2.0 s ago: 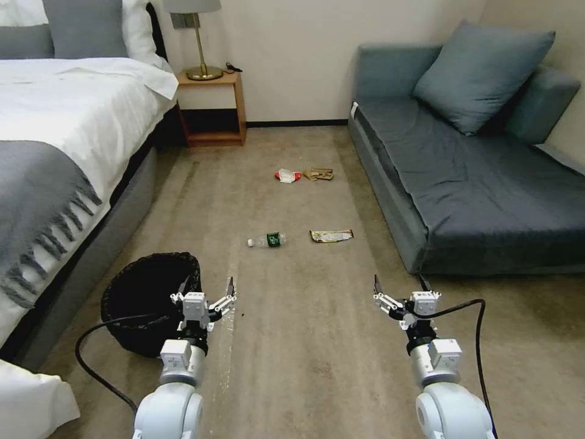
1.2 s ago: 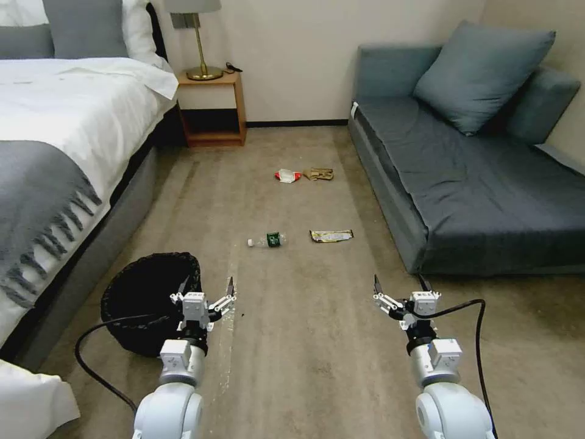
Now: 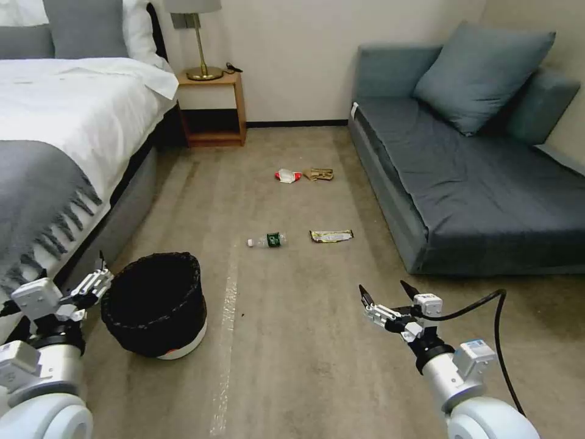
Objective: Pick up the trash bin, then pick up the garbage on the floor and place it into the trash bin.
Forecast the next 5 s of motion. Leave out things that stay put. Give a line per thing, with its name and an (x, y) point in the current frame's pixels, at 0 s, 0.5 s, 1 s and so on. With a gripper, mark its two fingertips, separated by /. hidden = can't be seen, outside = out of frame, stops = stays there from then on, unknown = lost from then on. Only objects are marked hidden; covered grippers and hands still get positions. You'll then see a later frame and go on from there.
trash bin with black liner: (154, 305) (154, 305) (154, 305) (154, 305) (154, 305) (154, 306) (148, 307) (125, 305) (113, 305) stops
robot's left gripper: (47, 274)/(101, 255) (63, 296)/(107, 274) (90, 311)/(122, 286) (101, 323)/(126, 300) (119, 330)/(138, 309) (124, 328)/(129, 323) (111, 328)/(113, 327) (70, 323)/(71, 322) (56, 322)/(58, 321) (58, 320)/(60, 319) (61, 320)/(63, 319)

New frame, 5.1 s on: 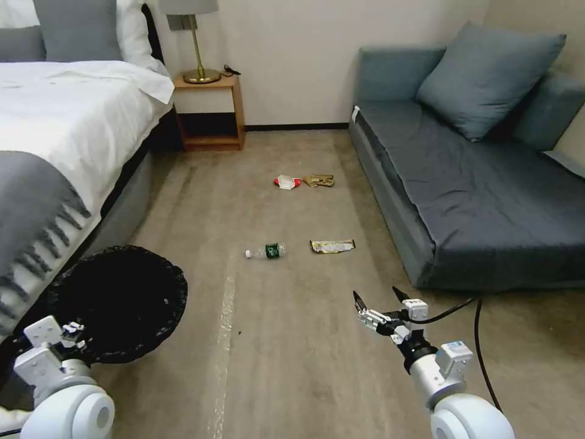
trash bin with black liner: (117, 305) (116, 303) (115, 301) (114, 301) (112, 301) (108, 296) (105, 299) (105, 300) (108, 296) stops
clear plastic bottle with green label: (266, 252) (265, 268) (262, 290) (258, 317) (256, 341) (256, 351) (256, 351) (256, 351) (256, 351) (258, 349) (261, 347)
yellow and silver wrapper: (332, 246) (335, 262) (337, 283) (339, 307) (342, 328) (344, 338) stops
red and white wrapper: (287, 182) (287, 191) (286, 203) (285, 216) (284, 227) (283, 232) stops
robot's left gripper: (61, 320)/(63, 319) (61, 318)/(63, 317) (62, 317)/(64, 315) (62, 317)/(64, 316) (61, 317)/(63, 316) (55, 308)/(56, 307) (46, 312)/(48, 311) (55, 311)/(57, 310) stops
robot's right gripper: (394, 289)/(356, 293) (392, 289)/(354, 293) (389, 288)/(352, 291) (387, 287)/(350, 291) (382, 287)/(345, 292) (354, 272)/(320, 284) (296, 273)/(276, 297) (258, 313)/(244, 344) (248, 332)/(237, 364) (261, 331)/(252, 362) (264, 338)/(258, 357)

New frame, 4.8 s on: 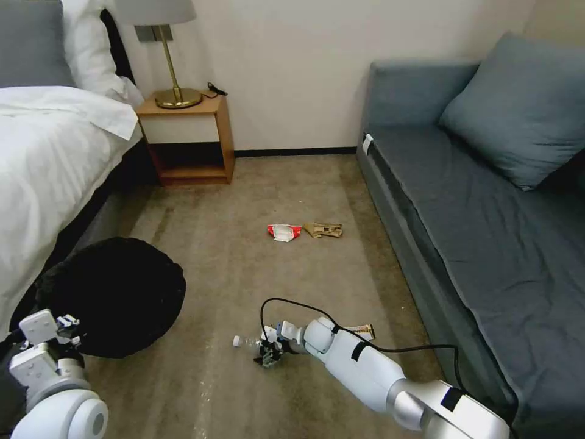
trash bin with black liner: (111, 297) (110, 300) (126, 298) (141, 295) (152, 293) (153, 292) (155, 291) (155, 291) (148, 292) (145, 296) (149, 302)
clear plastic bottle with green label: (261, 347) (261, 348) (216, 309) (170, 270) (146, 250) (153, 257) (160, 264) (165, 287) (165, 303) (164, 309) (166, 315)
robot's left gripper: (55, 308)/(57, 307) (54, 310)/(56, 309) (63, 311)/(64, 311) (94, 303)/(96, 303) (105, 298)/(107, 297) (103, 299)/(105, 298) (106, 299)/(108, 299) (110, 299)/(111, 299) (99, 300)/(101, 299) (99, 304)/(101, 303) (101, 309)/(103, 309)
robot's right gripper: (264, 334)/(257, 360) (260, 343)/(256, 354) (251, 284)/(246, 290) (200, 234)/(193, 239) (150, 262)/(141, 269) (183, 265)/(175, 271) (166, 266)/(152, 278) (180, 263)/(150, 289) (236, 258)/(213, 285) (329, 305)/(313, 330) (346, 322)/(330, 345)

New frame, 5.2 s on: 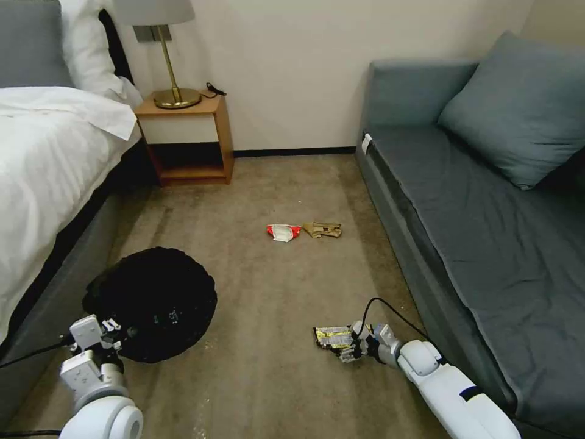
trash bin with black liner: (150, 305) (149, 307) (148, 307) (148, 307) (149, 308) (154, 310) (168, 316) (165, 309) (160, 304) (154, 304) (146, 304)
clear plastic bottle with green label: (166, 317) (165, 319) (164, 319) (164, 319) (166, 320) (170, 323) (182, 328) (181, 322) (177, 316) (171, 315) (164, 314)
yellow and silver wrapper: (344, 338) (344, 338) (344, 336) (336, 327) (322, 314) (262, 277) (186, 252) (168, 282) (169, 287) (162, 289) hidden
robot's left gripper: (101, 311)/(103, 310) (99, 313)/(101, 313) (97, 313)/(98, 312) (97, 312)/(99, 311) (98, 313)/(100, 312) (105, 316)/(107, 315) (124, 321)/(125, 320) (120, 315)/(121, 314) (113, 311)/(115, 310) (109, 311)/(111, 311) (94, 310)/(96, 310)
robot's right gripper: (349, 326)/(331, 348) (353, 326)/(336, 346) (350, 330)/(337, 347) (345, 332)/(340, 339) (330, 318)/(330, 318) (267, 278)/(266, 278) (182, 257)/(182, 257) (170, 283)/(170, 283) (179, 285)/(173, 290) (187, 276)/(159, 296) (263, 251)/(227, 261)

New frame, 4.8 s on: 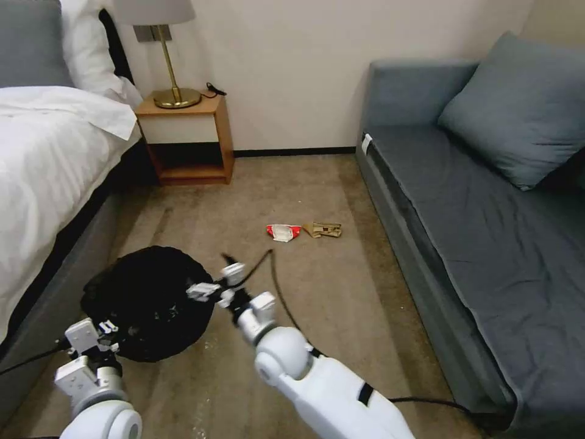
trash bin with black liner: (148, 304) (142, 305) (137, 308) (135, 312) (133, 316) (133, 318) (132, 319) stops
clear plastic bottle with green label: (166, 314) (161, 314) (157, 316) (155, 320) (154, 323) (153, 325) (152, 326) (150, 327) stops
red and white wrapper: (283, 232) (283, 232) (283, 232) (283, 235) (282, 240) (283, 249) (282, 262) (282, 281) (282, 301) (282, 322) (282, 327)
robot's left gripper: (99, 312)/(101, 311) (89, 314)/(91, 313) (86, 318)/(88, 317) (82, 321)/(84, 320) (83, 325)/(84, 324) (83, 327)/(85, 326) (82, 329)/(84, 329) (81, 330)/(83, 329) (81, 330)/(83, 329) (81, 331)/(83, 330) (71, 333)/(73, 332)
robot's right gripper: (220, 256)/(182, 273) (315, 259)/(282, 265) (332, 268)/(300, 272) (328, 273)/(296, 278) (331, 273)/(299, 279) (327, 276)/(294, 282) (327, 279)/(295, 285) (328, 283)/(295, 290) (328, 285)/(296, 292) (315, 282)/(284, 291) (291, 289)/(269, 309)

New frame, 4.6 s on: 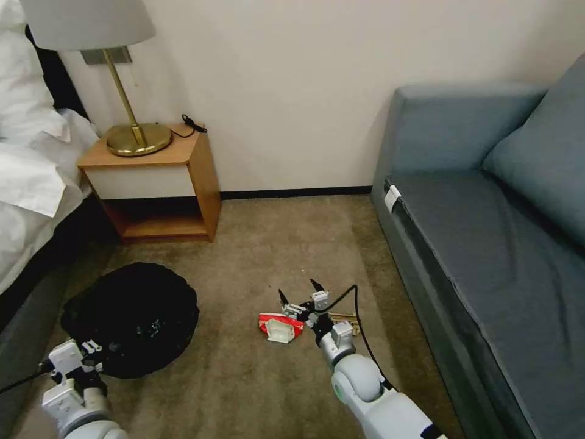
red and white wrapper: (282, 327) (282, 327) (282, 327) (281, 326) (281, 326) (281, 326) (271, 298) (241, 293) (196, 302) (152, 312) (154, 330)
robot's left gripper: (80, 331)/(82, 330) (70, 334)/(71, 333) (71, 333)/(73, 332) (70, 335)/(72, 334) (72, 338)/(74, 337) (74, 339)/(76, 338) (74, 338)/(76, 337) (78, 337)/(79, 336) (79, 333)/(81, 332) (90, 332)/(92, 331) (95, 330)/(96, 329)
robot's right gripper: (311, 281)/(280, 291) (292, 285)/(272, 305) (291, 291)/(276, 314) (280, 308)/(267, 333) (282, 316)/(274, 332) (281, 323)/(279, 325) (277, 317)/(277, 317) (241, 251)/(241, 251) (170, 279)/(170, 279) (154, 312)/(154, 312) (166, 305)/(157, 314)

